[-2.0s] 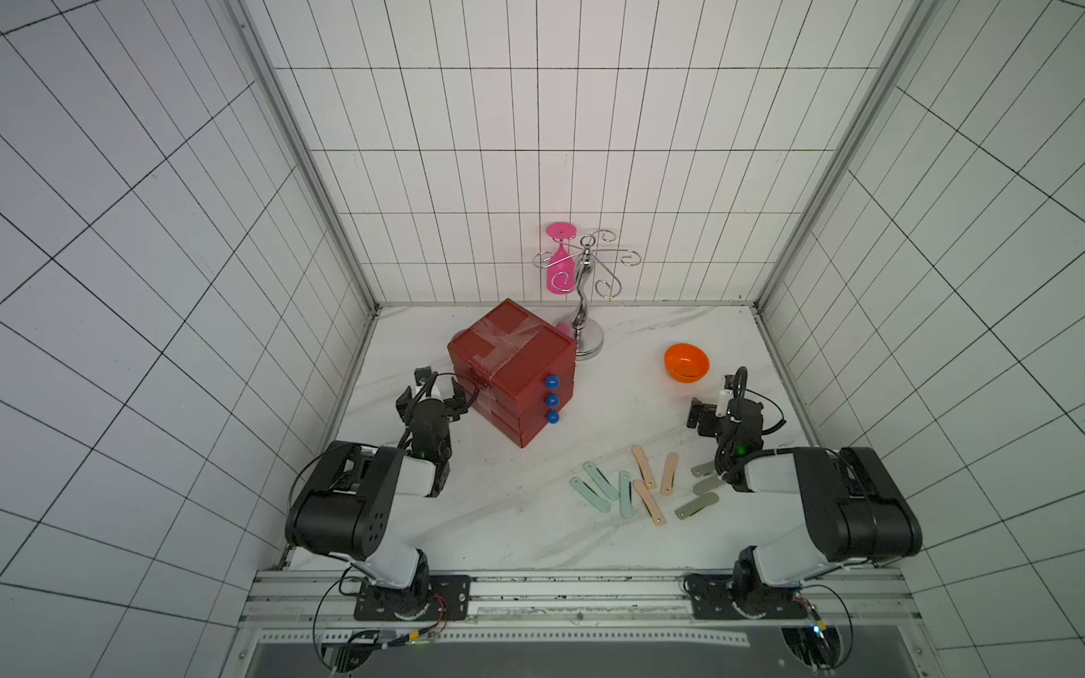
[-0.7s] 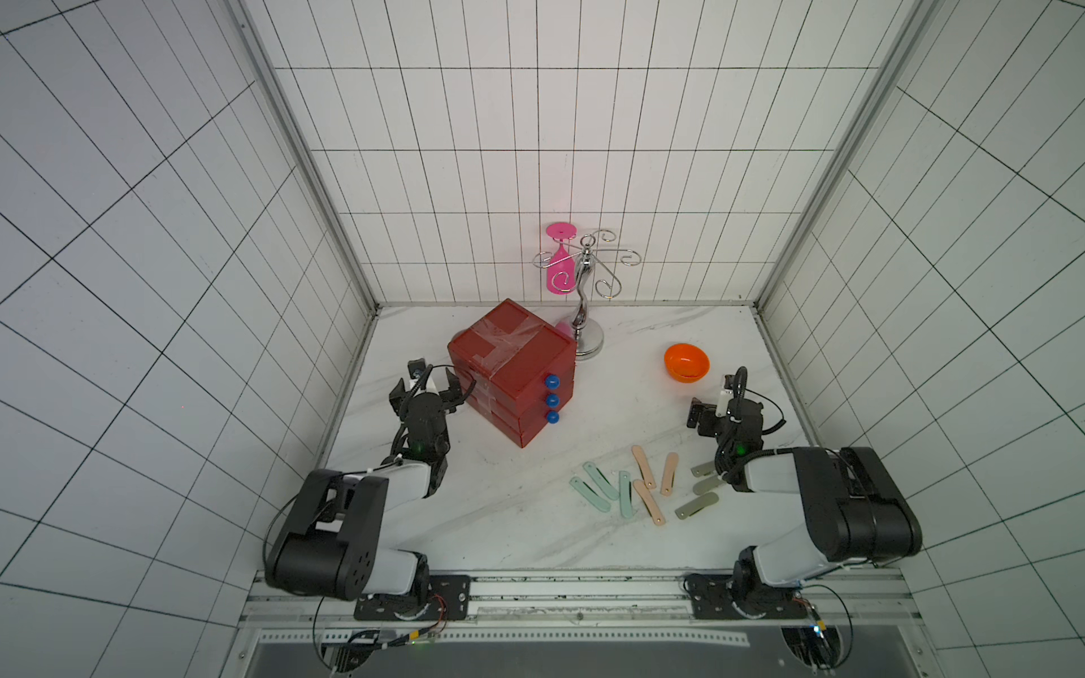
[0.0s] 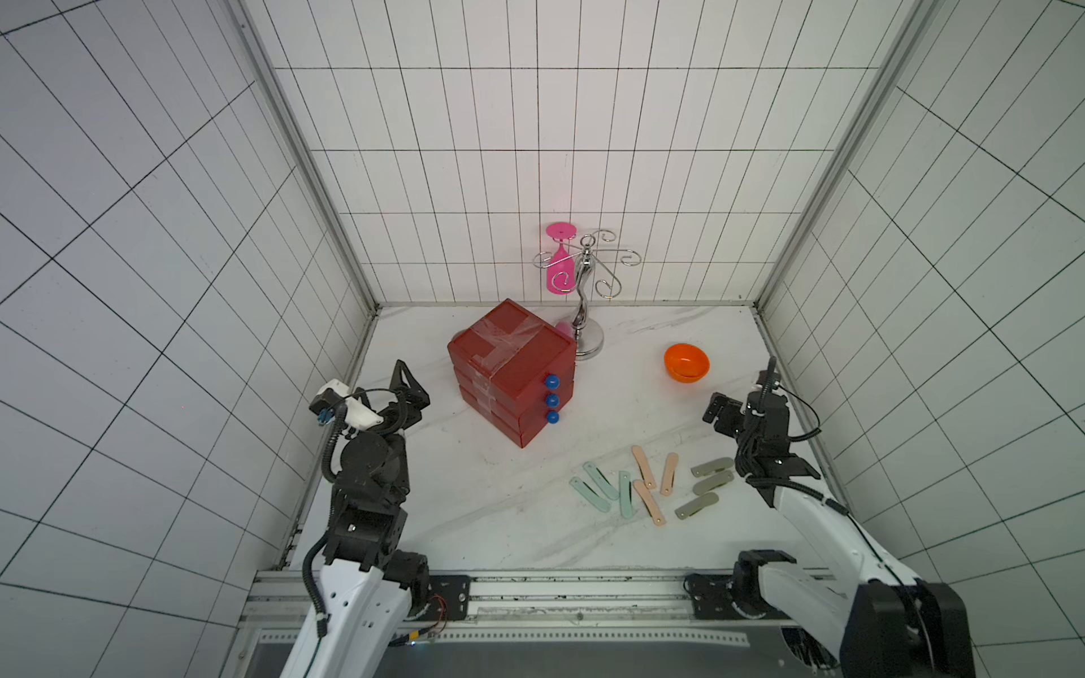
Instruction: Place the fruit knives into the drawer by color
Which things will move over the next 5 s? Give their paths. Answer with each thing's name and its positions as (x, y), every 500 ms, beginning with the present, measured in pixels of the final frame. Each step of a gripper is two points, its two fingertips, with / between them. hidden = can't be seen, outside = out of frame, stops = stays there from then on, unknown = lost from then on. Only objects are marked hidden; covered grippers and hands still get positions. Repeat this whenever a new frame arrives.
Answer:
left gripper: (358, 386)/(400, 361) (430, 357)/(459, 346) (480, 340)/(501, 336) (506, 345)/(516, 336) (518, 338)/(529, 330) stops
right gripper: (704, 419)/(715, 395) (695, 421)/(691, 401) (685, 434)/(675, 413) (648, 438)/(636, 421) (626, 422)/(613, 406) (604, 411)/(592, 396) (584, 404)/(573, 389) (565, 396)/(554, 383) (556, 393)/(547, 379) (548, 389)/(542, 375) (544, 383)/(539, 371)

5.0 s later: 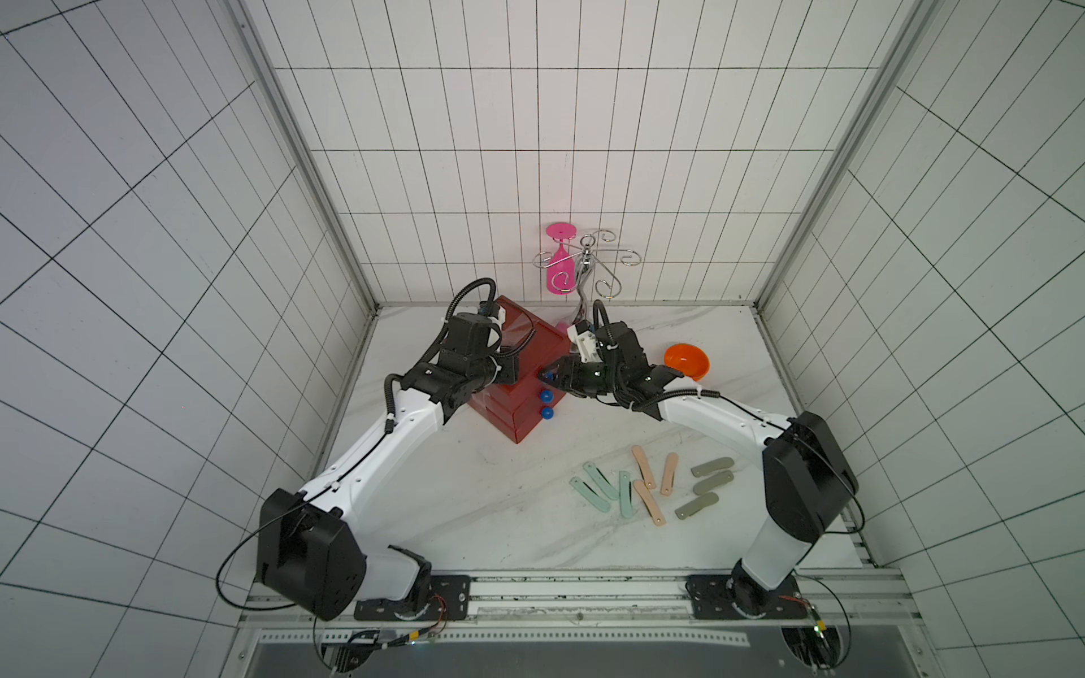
red drawer with blue knob: (517, 358) (515, 356) (522, 359) (545, 373) (555, 380) stops
right gripper: (544, 383)/(539, 371) (541, 378)/(539, 371) (549, 378)/(548, 371) (572, 390)/(570, 383) (580, 397)/(580, 390) (584, 400)/(584, 392) (594, 410)/(590, 396) (614, 423)/(604, 408) (644, 451)/(636, 440) (664, 473)/(654, 466) (662, 478)/(647, 470)

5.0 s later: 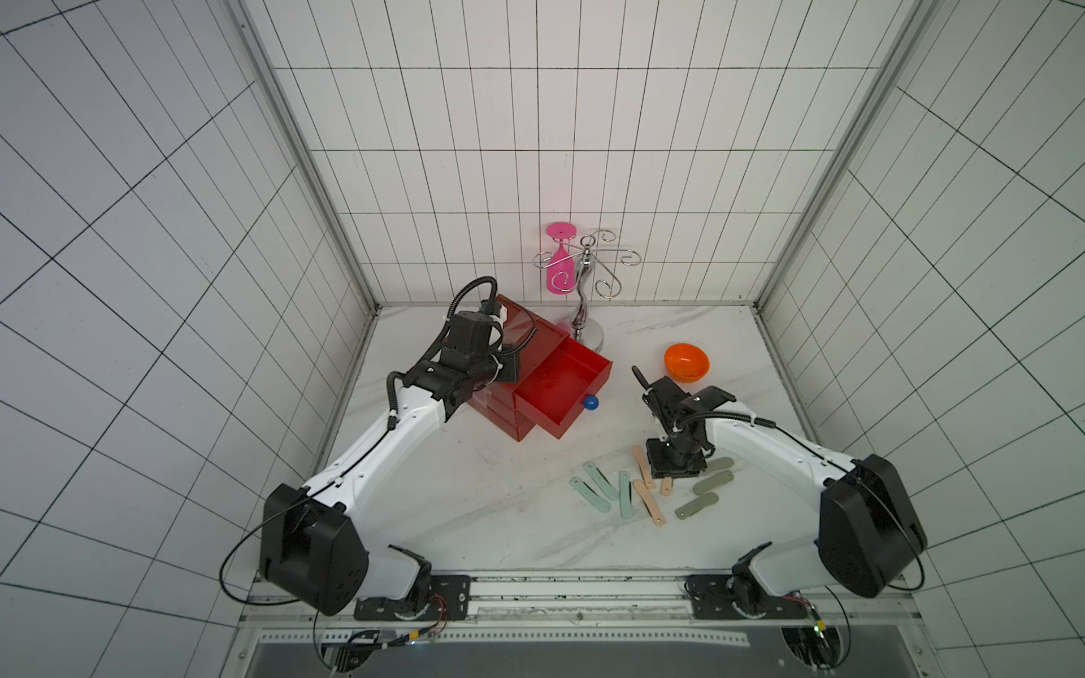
peach fruit knife: (643, 466) (643, 466) (644, 466) (647, 466) (649, 466) (653, 454) (650, 424) (623, 386) (589, 371) (570, 377) (555, 385)
right gripper: (663, 478)/(648, 470) (655, 475)/(640, 471) (653, 471)/(639, 473) (653, 469)/(642, 472) (654, 468)/(644, 471) (658, 457)/(648, 460) (655, 431)/(645, 433) (628, 394)/(618, 396) (594, 378)/(584, 380) (576, 383)/(566, 385) (562, 390)/(551, 392)

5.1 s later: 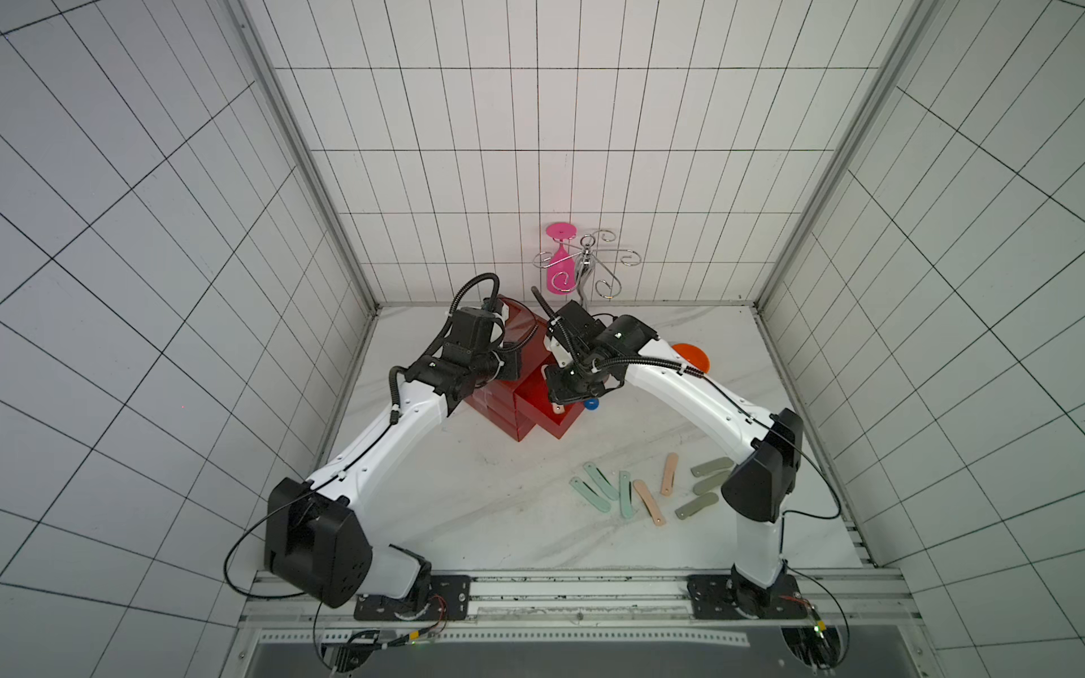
right gripper: (559, 393)/(549, 395) (561, 398)/(544, 398) (565, 392)/(548, 392) (611, 395)/(596, 395) (663, 437)/(648, 435) (671, 468)/(655, 465) (670, 476)/(653, 474) (671, 477)/(656, 476) (671, 476)/(658, 475) (672, 474)/(660, 474) (670, 463)/(658, 463)

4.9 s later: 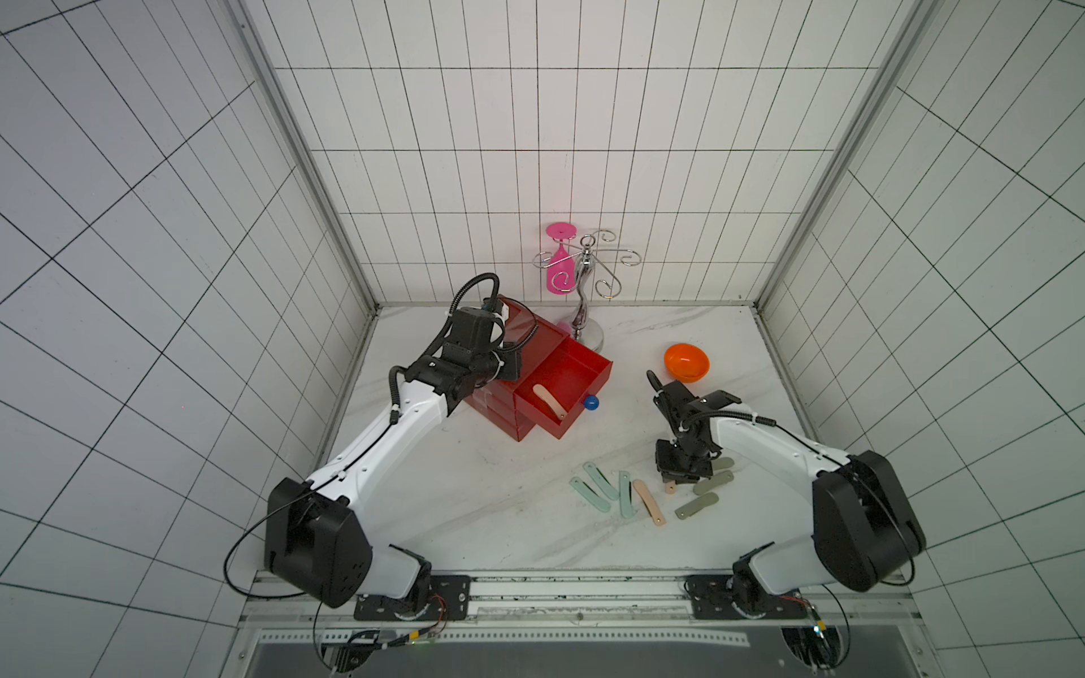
peach fruit knife: (668, 470) (651, 434) (623, 397) (589, 372) (569, 372) (565, 375) (562, 380) (557, 389) stops
right gripper: (673, 470)/(661, 470) (656, 439)/(646, 439) (626, 405)/(616, 405) (593, 382)/(583, 382) (576, 379)/(566, 381) (572, 382)/(562, 383) (572, 383)/(561, 384) (575, 382)/(560, 382) (599, 377)/(583, 376) (628, 406)/(613, 405) (653, 460)/(638, 459)

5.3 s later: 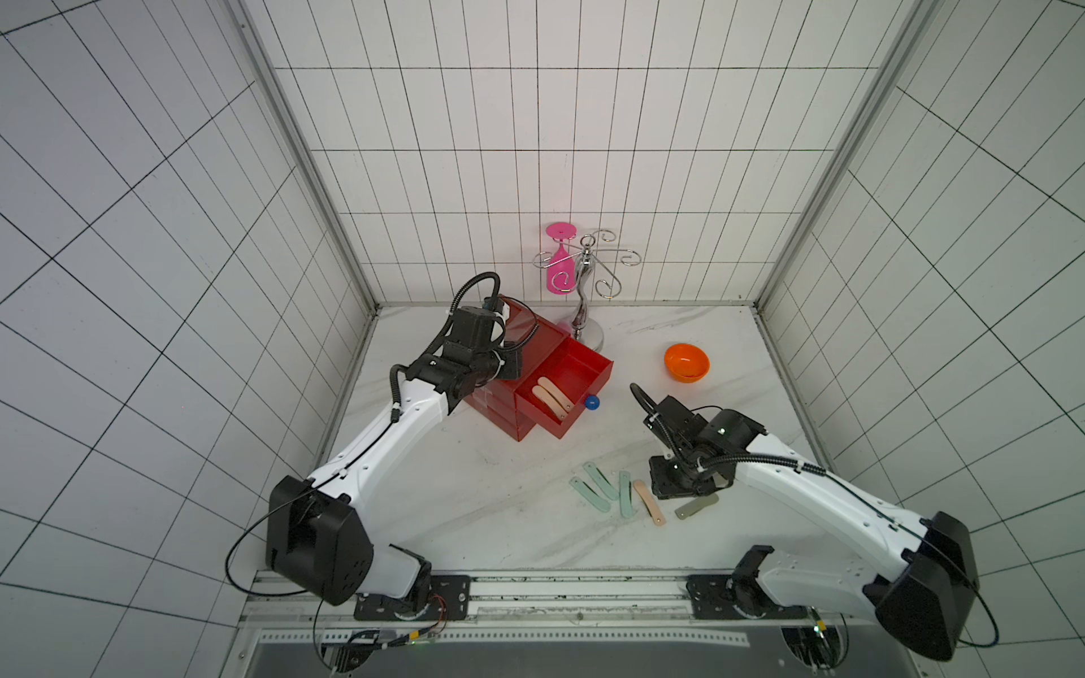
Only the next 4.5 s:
peach fruit knife: (649, 502) (649, 502) (649, 502) (649, 502) (651, 502) (653, 501) (656, 495) (660, 488) (660, 470) (647, 415)
right gripper: (668, 492)/(653, 492) (660, 501)/(645, 501) (655, 503)/(640, 505) (656, 502)/(641, 505) (656, 500)/(646, 503) (658, 499)/(648, 502) (662, 494)/(651, 497) (665, 487)/(655, 490) (666, 471)/(655, 474) (653, 419)/(643, 421)

